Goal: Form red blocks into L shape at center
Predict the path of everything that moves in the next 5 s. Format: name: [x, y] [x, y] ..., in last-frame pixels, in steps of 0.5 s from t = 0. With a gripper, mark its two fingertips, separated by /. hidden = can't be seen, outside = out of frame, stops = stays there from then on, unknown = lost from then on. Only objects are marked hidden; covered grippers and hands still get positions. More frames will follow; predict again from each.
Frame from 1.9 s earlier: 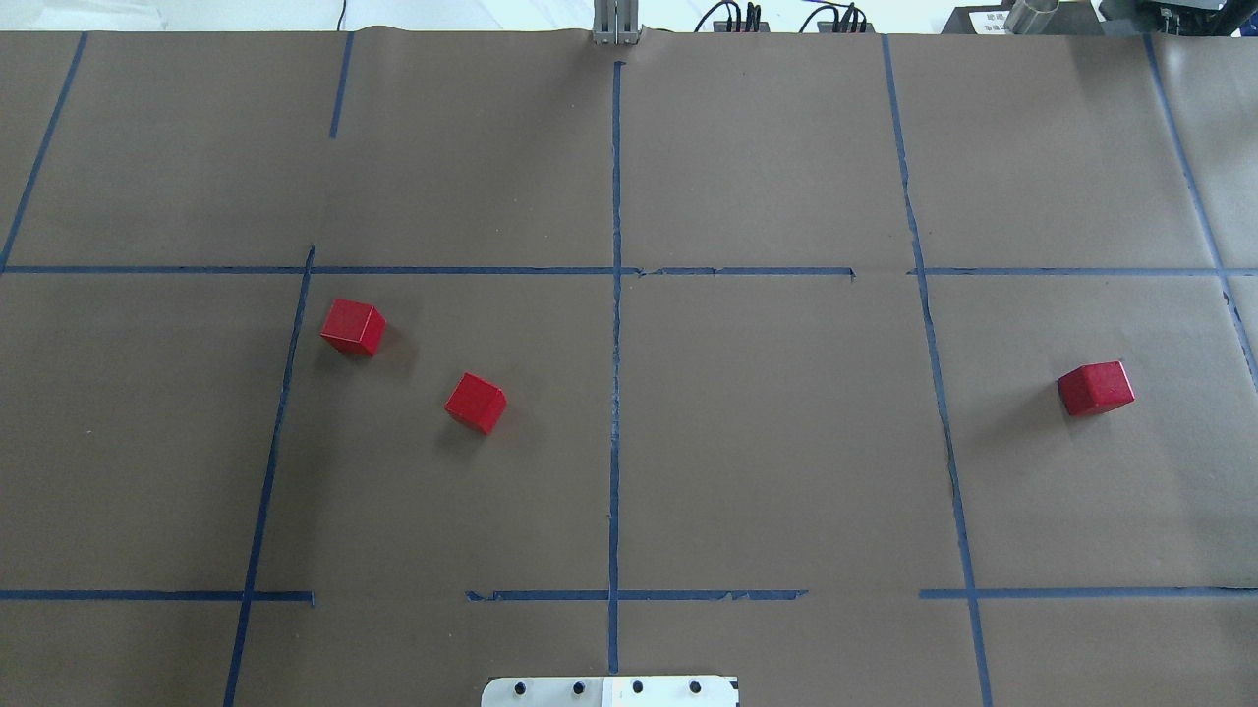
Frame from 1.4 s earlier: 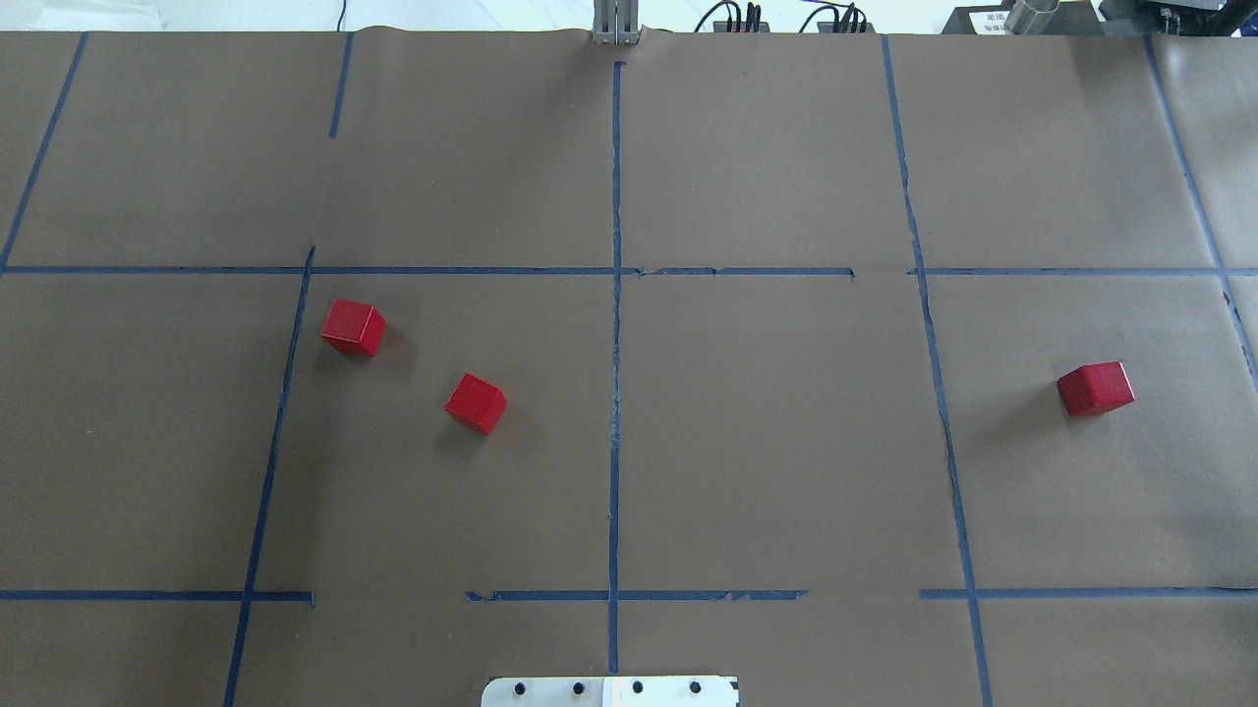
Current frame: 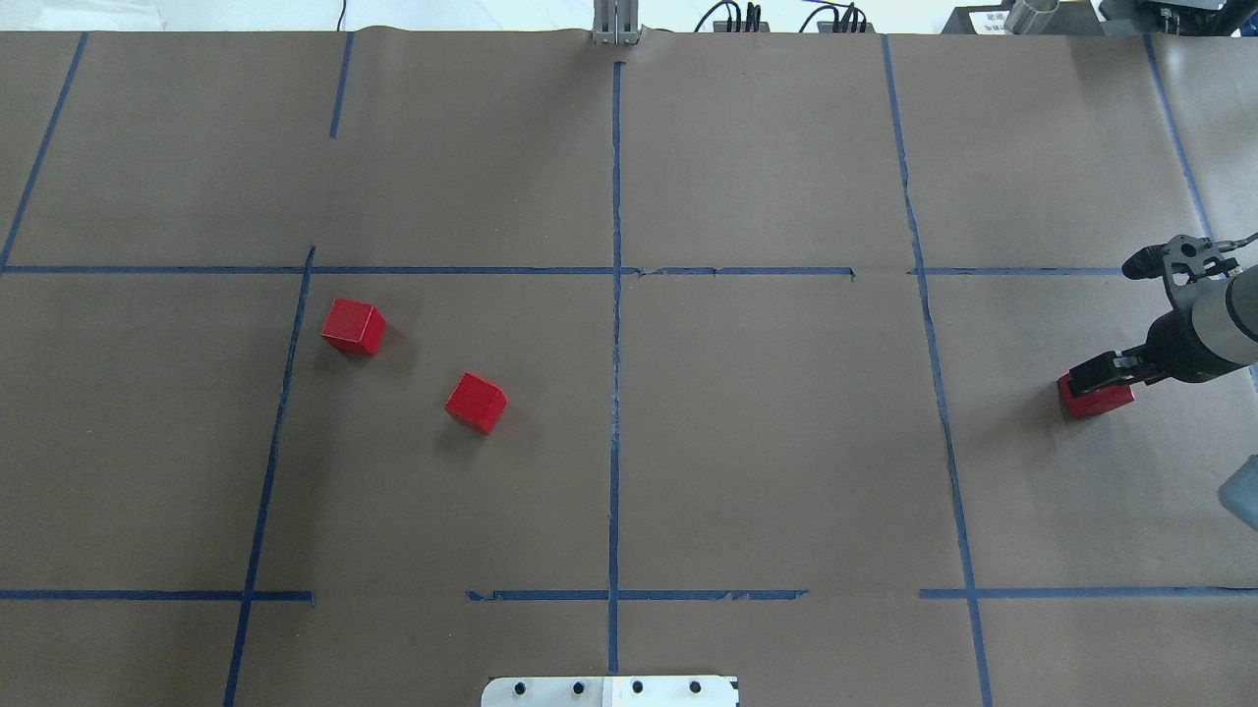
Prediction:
red cube: [1095, 389] [1095, 389] [1089, 389] [993, 361] [889, 346] [772, 369] [655, 391] [609, 402] stops
robot's right gripper: [1067, 393]/[1134, 381] [1056, 402]/[1121, 390] [1049, 397]/[1092, 389] [1019, 377]/[1056, 368] [827, 345]/[863, 336] [657, 372]/[699, 369] [579, 398]/[622, 399] [586, 404]/[628, 405] [589, 406]/[631, 407] [588, 407]/[639, 407] [577, 403]/[640, 404]

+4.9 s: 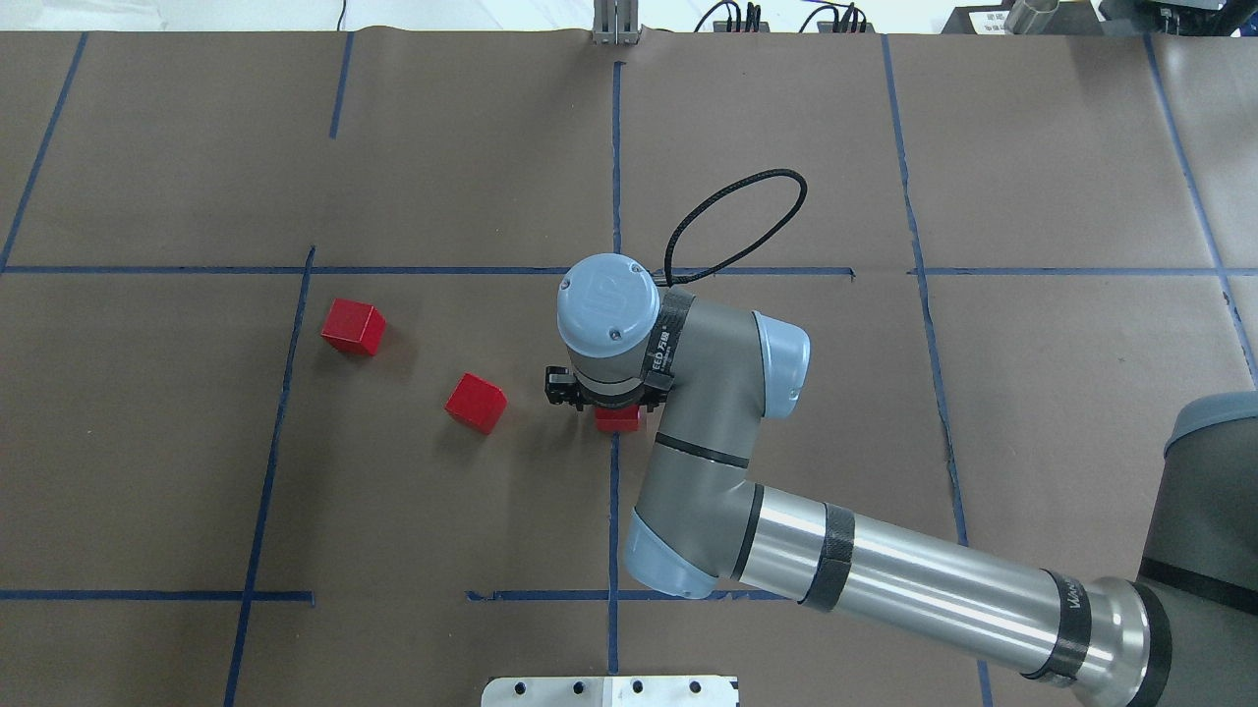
robot's left gripper: outside outside outside outside outside outside/[34, 286] [222, 308]/[298, 324] [378, 365]/[453, 387] [421, 372]/[490, 392] [440, 387]/[507, 408] [459, 401]/[507, 416]
robot's right gripper: [580, 405]/[640, 406] [580, 365]/[659, 366] [709, 266]/[788, 262] [966, 225]/[1037, 204] outside outside outside stops

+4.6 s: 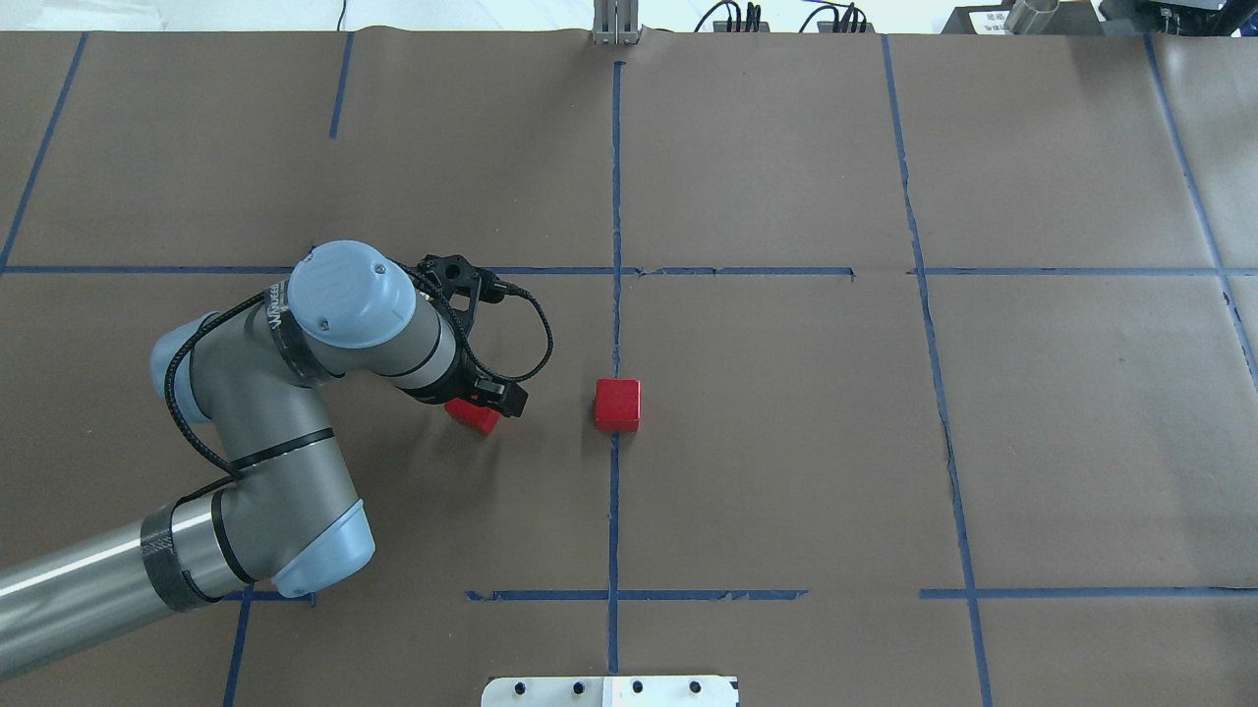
red cube: [476, 403] [476, 393] [486, 374] [533, 336] [599, 325] [619, 344] [619, 355] stops
robot's left gripper: [442, 389]/[509, 410] [461, 402]/[505, 416] [463, 372]/[504, 381] [518, 336]/[561, 338] [584, 328]/[625, 326] [602, 349]/[643, 348] [602, 356]/[643, 356] [604, 361]/[645, 360] [604, 359]/[645, 357] [603, 360]/[644, 359] [596, 367]/[637, 366]

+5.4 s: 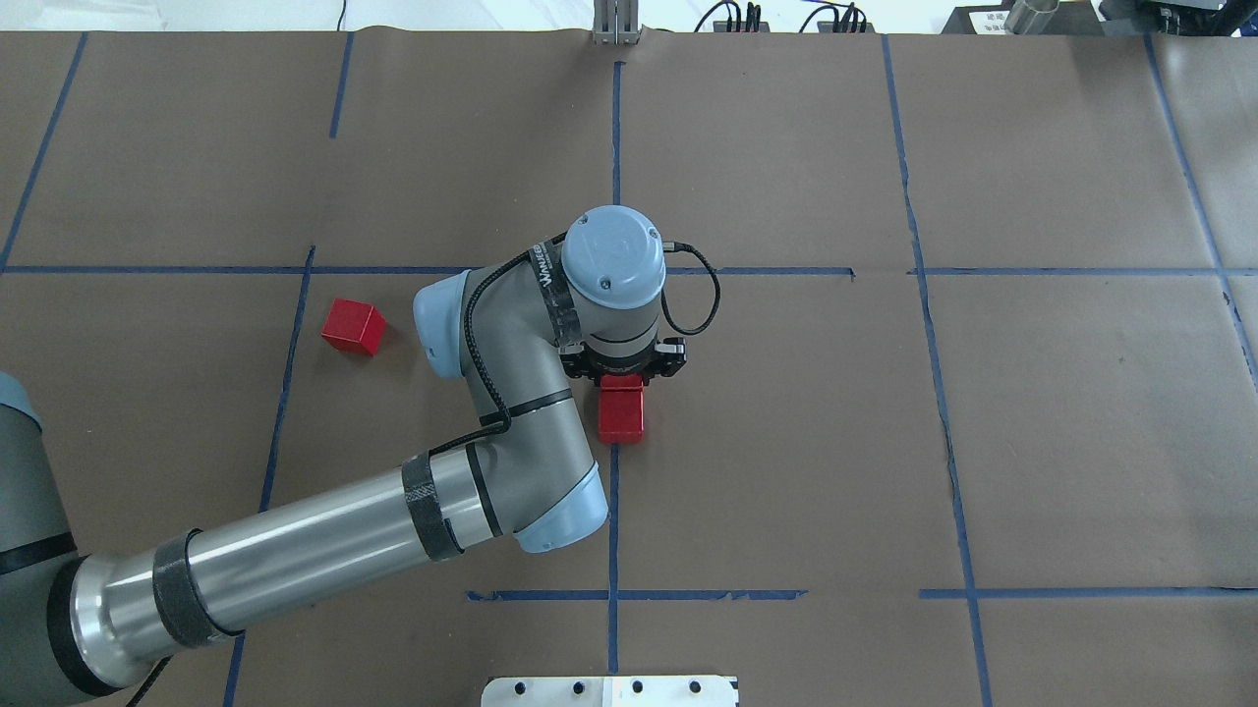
robot's left gripper: [603, 381]/[645, 380] [605, 387]/[646, 387] [604, 387]/[645, 386] [599, 387]/[645, 387] [592, 381]/[663, 381] [573, 342]/[648, 342] [446, 301]/[519, 309] [359, 289]/[431, 301] [333, 292]/[402, 311] [324, 299]/[392, 317] [320, 305]/[387, 322]

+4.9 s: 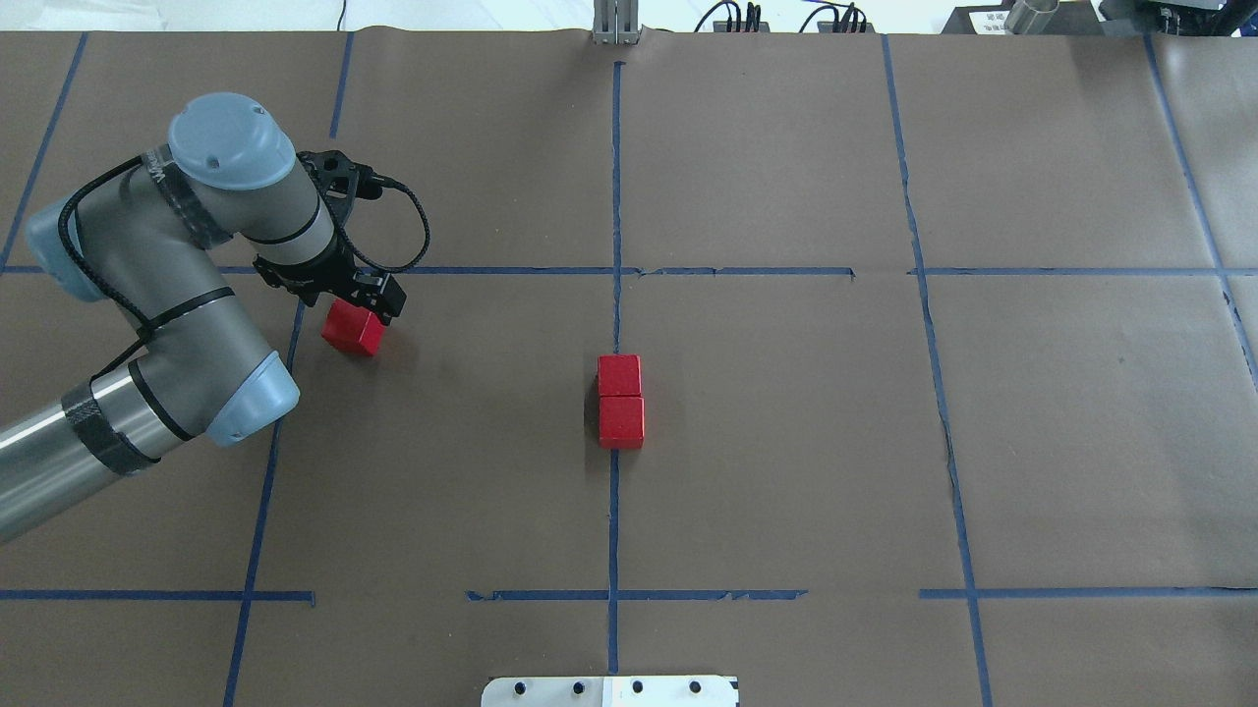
red cube: [354, 328] [354, 328] [352, 328] [363, 316] [375, 305] [416, 306] [478, 312] [533, 338] [557, 358] [569, 364] [572, 374]
robot's left gripper: [320, 304]/[388, 321] [320, 311]/[387, 328] [328, 317]/[385, 331] [348, 312]/[388, 321] [358, 302]/[403, 300] [391, 314]/[432, 288] [462, 336]/[479, 294] [523, 365]/[530, 323] [550, 383]/[556, 342] [561, 387]/[564, 346] [567, 396]/[567, 356]

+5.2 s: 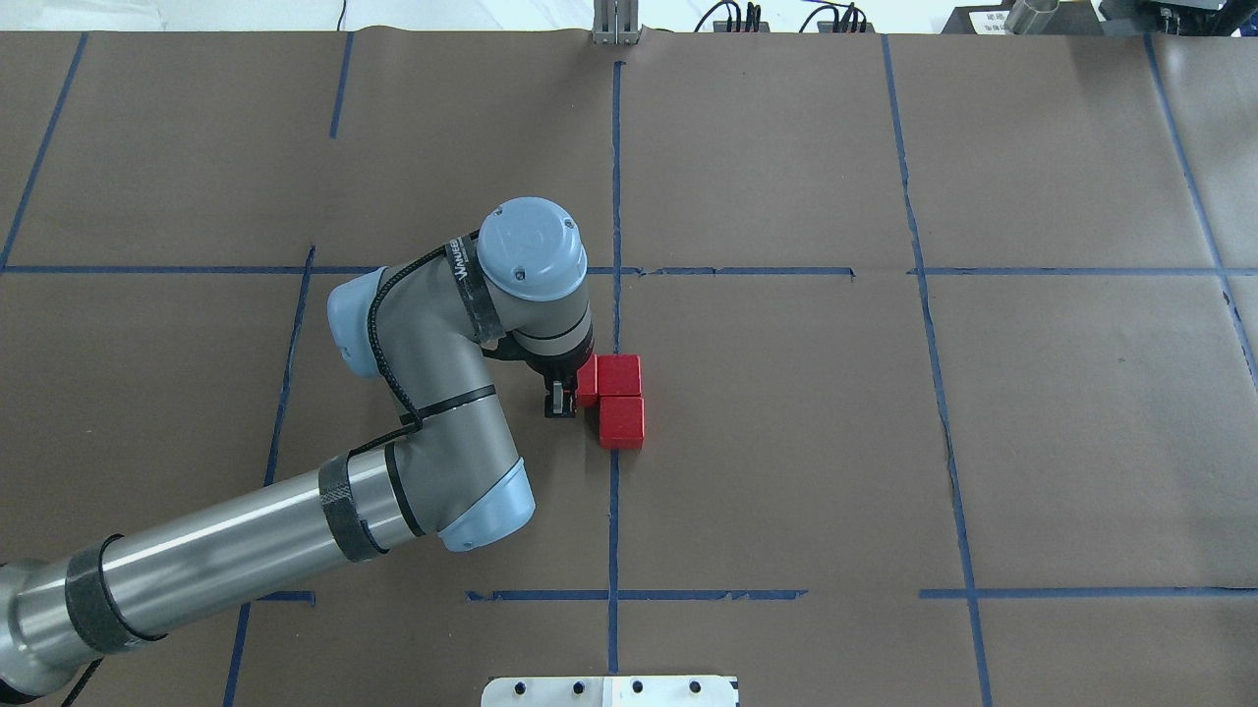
robot's left gripper: [569, 405]/[570, 364] [570, 408]/[572, 367] [570, 407]/[571, 366] [570, 407]/[571, 366] [570, 407]/[571, 366] [569, 414]/[574, 354] [561, 400]/[571, 331] [518, 386]/[546, 315] [381, 374]/[448, 319] [199, 335]/[286, 317] outside/[59, 303]

